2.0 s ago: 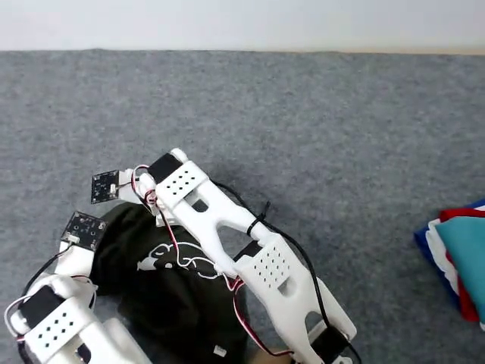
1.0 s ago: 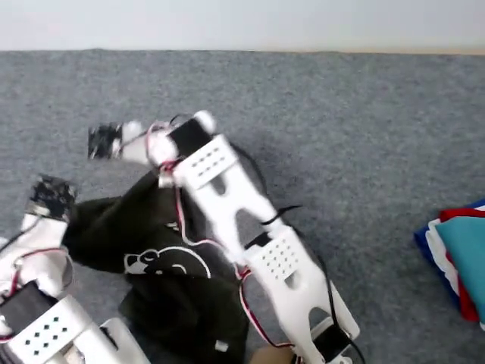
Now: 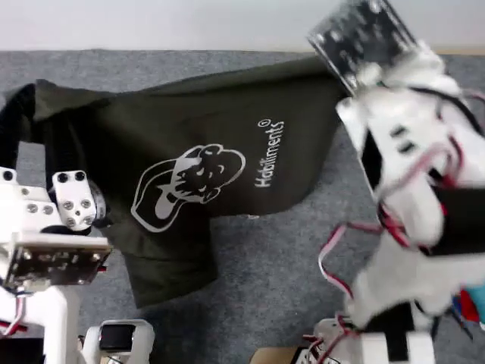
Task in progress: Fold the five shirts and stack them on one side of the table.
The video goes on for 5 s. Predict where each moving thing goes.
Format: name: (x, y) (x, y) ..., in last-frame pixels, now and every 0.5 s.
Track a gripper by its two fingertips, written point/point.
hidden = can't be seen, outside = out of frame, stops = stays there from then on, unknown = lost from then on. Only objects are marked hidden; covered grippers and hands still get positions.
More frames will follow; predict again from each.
dark green printed T-shirt: (182, 164) (207, 173) (218, 185) (227, 193) (236, 191) (244, 182) (258, 164) (261, 165) (255, 182) (253, 193) (256, 180)
left gripper: (33, 86)/(42, 89) (6, 67)/(12, 71) (10, 64)/(16, 68) (56, 79)/(64, 82) (99, 71)/(106, 74) (127, 41)/(134, 43) (167, 7)/(174, 9) (185, 25)/(191, 27) (188, 71)/(194, 74) (176, 97)/(182, 100) (169, 61)/(186, 68)
right gripper: (353, 78)/(361, 74) (443, 128)/(453, 125) (447, 136)/(457, 133) (410, 129)/(419, 125) (380, 116)/(388, 112) (365, 97)/(372, 93) (384, 89)/(390, 86) (386, 104)/(392, 101) (380, 132)/(386, 129) (376, 145)/(382, 142) (374, 117)/(390, 108)

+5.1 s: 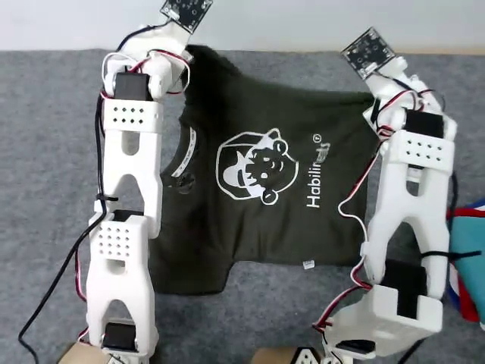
dark green printed T-shirt: (256, 177) (249, 193) (249, 193) (249, 193) (249, 193) (249, 193) (249, 193) (249, 192) stops
left gripper: (168, 52)/(188, 60) (142, 47)/(177, 60) (118, 71)/(152, 80) (120, 150)/(150, 160) (123, 229)/(148, 239) (128, 265)/(154, 276) (136, 271)/(159, 280) (141, 271)/(146, 274) (133, 240)/(138, 243) stops
right gripper: (374, 111)/(393, 100) (378, 115)/(408, 97) (378, 151)/(408, 134) (372, 198)/(402, 184) (367, 244)/(396, 233) (372, 268)/(400, 258) (381, 275)/(410, 265) (381, 275)/(410, 265) (365, 285)/(394, 275) (337, 275)/(361, 259) (336, 269)/(354, 257)

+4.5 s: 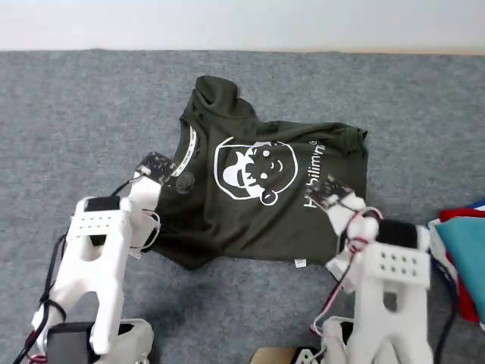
dark green printed T-shirt: (249, 188) (249, 188) (249, 188) (249, 188) (241, 158) (232, 157) (222, 198) (225, 207) (239, 187) (252, 170) (255, 158)
left gripper: (135, 243)/(140, 246) (135, 243)/(141, 246) (136, 243)/(141, 246) (136, 243)/(142, 246) (135, 168)/(142, 170) (104, 121)/(110, 125) (30, 116)/(31, 125) (9, 91)/(15, 97) (84, 62)/(92, 64) (140, 45)/(147, 49) (158, 45)/(164, 49)
right gripper: (337, 275)/(361, 259) (336, 269)/(354, 257) (335, 263)/(346, 255) (333, 257)/(339, 253) (350, 195)/(355, 190) (380, 163)/(388, 160) (433, 179)/(445, 179) (448, 174)/(459, 173) (409, 139)/(418, 136) (377, 108)/(384, 105) (375, 93)/(382, 90)

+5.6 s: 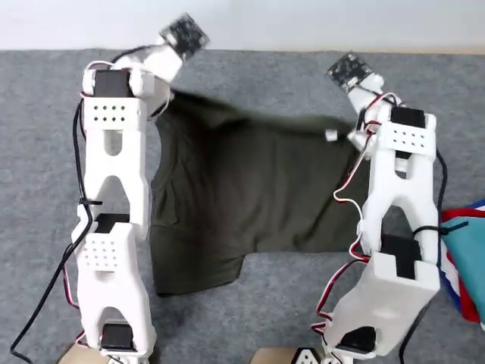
dark green printed T-shirt: (250, 190) (250, 199) (250, 211) (254, 215) (254, 215) (257, 218) stops
left gripper: (155, 99)/(161, 102) (144, 144)/(149, 147) (139, 208)/(145, 211) (136, 257)/(141, 260) (134, 262)/(145, 267) (122, 241)/(146, 253) (124, 209)/(152, 218) (125, 197)/(155, 207) (126, 200)/(155, 209) (109, 195)/(139, 201) (79, 200)/(110, 200)
right gripper: (361, 138)/(368, 134) (356, 177)/(361, 174) (361, 206)/(367, 203) (367, 225)/(372, 224) (362, 227)/(374, 224) (366, 220)/(395, 215) (350, 214)/(375, 206) (344, 214)/(367, 206) (351, 219)/(373, 214) (341, 211)/(364, 205) (315, 215)/(336, 205)

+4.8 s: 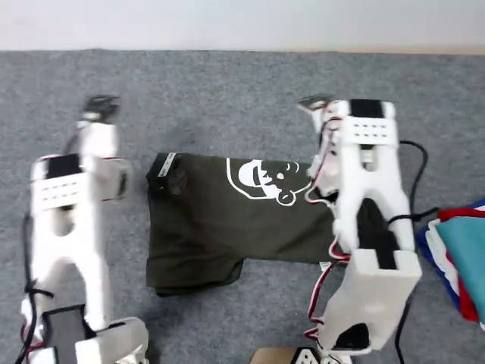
left gripper: (92, 190)/(124, 192) (59, 214)/(89, 211) (26, 237)/(54, 231) (0, 256)/(26, 247) (0, 257)/(28, 249) (1, 260)/(30, 251) stops
right gripper: (327, 201)/(352, 193) (297, 236)/(312, 222) (267, 271)/(272, 251) (242, 299)/(240, 275) (239, 298)/(236, 276) (232, 281)/(230, 270) (236, 269)/(234, 263) (235, 269)/(232, 249) (212, 291)/(207, 266) (206, 303)/(200, 279) (207, 285)/(202, 268)

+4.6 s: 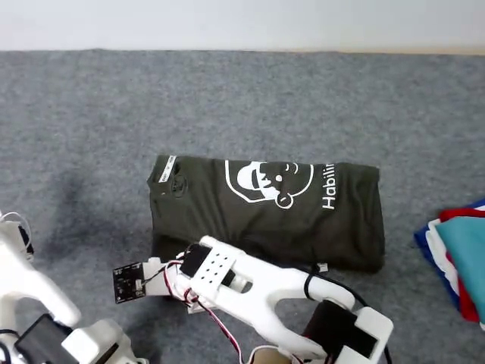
dark green printed T-shirt: (258, 218) (261, 216) (263, 214) (266, 211) (267, 211) (267, 211) (267, 211) (267, 211) (267, 210) (266, 209) (259, 208)
left gripper: (2, 262)/(31, 252) (2, 262)/(31, 252) (2, 262)/(31, 252) (7, 265)/(36, 256) (10, 268)/(39, 259) (14, 262)/(43, 253) (20, 252)/(50, 244) (26, 241)/(56, 234) (29, 237)/(59, 231) stops
right gripper: (206, 305)/(199, 281) (207, 280)/(203, 264) (208, 255)/(207, 248) (209, 220)/(210, 214) (209, 209)/(212, 194) (240, 207)/(248, 190) (291, 201)/(305, 192) (341, 195)/(362, 195) (362, 192)/(381, 195) (364, 191)/(373, 193) (326, 183)/(332, 183)

